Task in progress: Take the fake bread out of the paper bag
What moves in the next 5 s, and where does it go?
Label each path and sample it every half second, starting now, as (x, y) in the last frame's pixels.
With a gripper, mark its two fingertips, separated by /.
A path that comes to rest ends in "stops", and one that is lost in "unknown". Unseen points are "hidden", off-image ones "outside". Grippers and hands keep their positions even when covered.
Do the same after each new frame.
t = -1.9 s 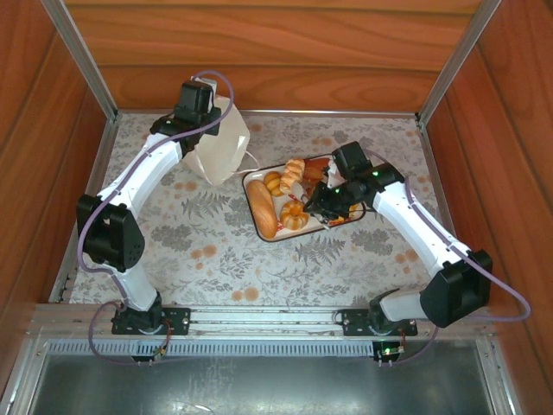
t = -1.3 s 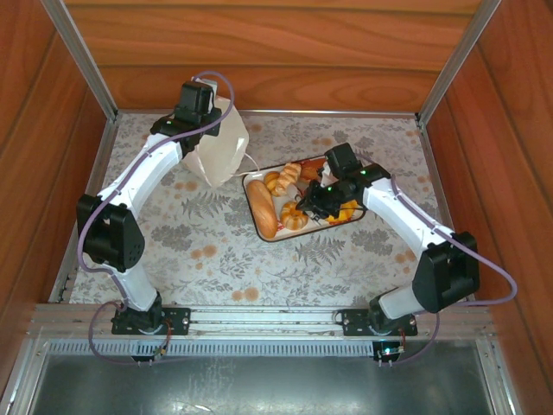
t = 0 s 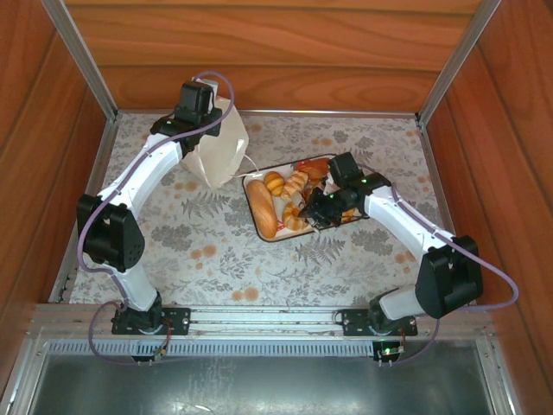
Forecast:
white paper bag: (217, 144) (217, 144) (217, 144) (219, 144) (213, 131) (194, 141) (201, 161) (203, 164) (199, 162) stops
metal tongs: (301, 209) (300, 209) (303, 208) (319, 200) (350, 186) (378, 180) (387, 183) (390, 188) (389, 193) stops
robot's left gripper: (207, 112)/(208, 113) (209, 113)/(210, 113) (209, 113)/(209, 113) (211, 112)/(211, 112) (182, 106)/(183, 105) (158, 119)/(158, 118) (169, 133)/(169, 133) (169, 137)/(170, 136) (164, 137)/(172, 130) (156, 127)/(170, 116) (147, 129)/(171, 110)
robot's right gripper: (299, 216)/(304, 220) (297, 217)/(306, 224) (299, 213)/(310, 221) (311, 203)/(317, 207) (343, 188)/(349, 192) (372, 184)/(379, 189) (378, 186)/(384, 190) (379, 197)/(386, 201) (381, 203)/(388, 206) (383, 207)/(391, 210) (384, 208)/(392, 212)

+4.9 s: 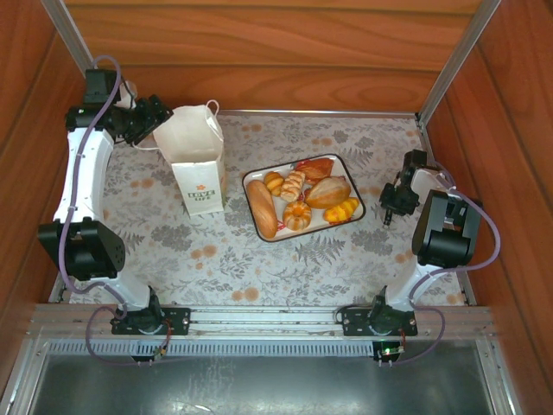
metal tongs: (391, 196) (390, 197) (389, 197) (387, 196) (379, 193) stops
robot's left gripper: (150, 129)/(172, 112) (142, 128)/(167, 110) (128, 117)/(155, 98) (105, 112)/(136, 92) (100, 122)/(131, 102) (99, 123)/(131, 104) (101, 125)/(132, 105) (91, 132)/(123, 111) (81, 166)/(113, 144) (102, 191)/(130, 171) (130, 183)/(161, 175)
robot's right gripper: (384, 207)/(392, 211) (383, 209)/(391, 213) (381, 210)/(391, 215) (379, 206)/(388, 210) (370, 200)/(382, 203) (371, 203)/(385, 206) (368, 207)/(390, 213) (372, 207)/(401, 215) (384, 198)/(415, 211) (384, 197)/(414, 210) (380, 192)/(410, 202)

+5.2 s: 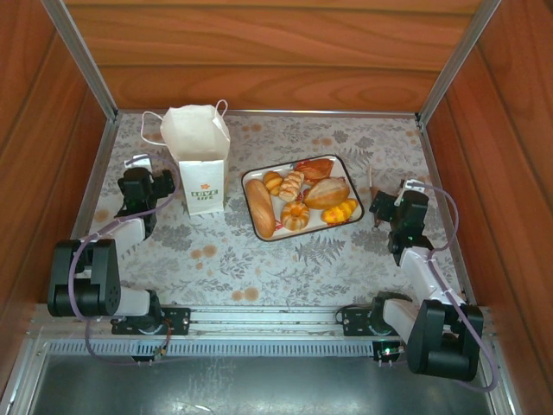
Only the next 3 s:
robot's left gripper: (133, 175)/(164, 170) (134, 173)/(166, 171) (142, 187)/(172, 185) stops
robot's right gripper: (379, 193)/(409, 202) (376, 190)/(405, 199) (370, 185)/(398, 192) (355, 181)/(383, 184) stops

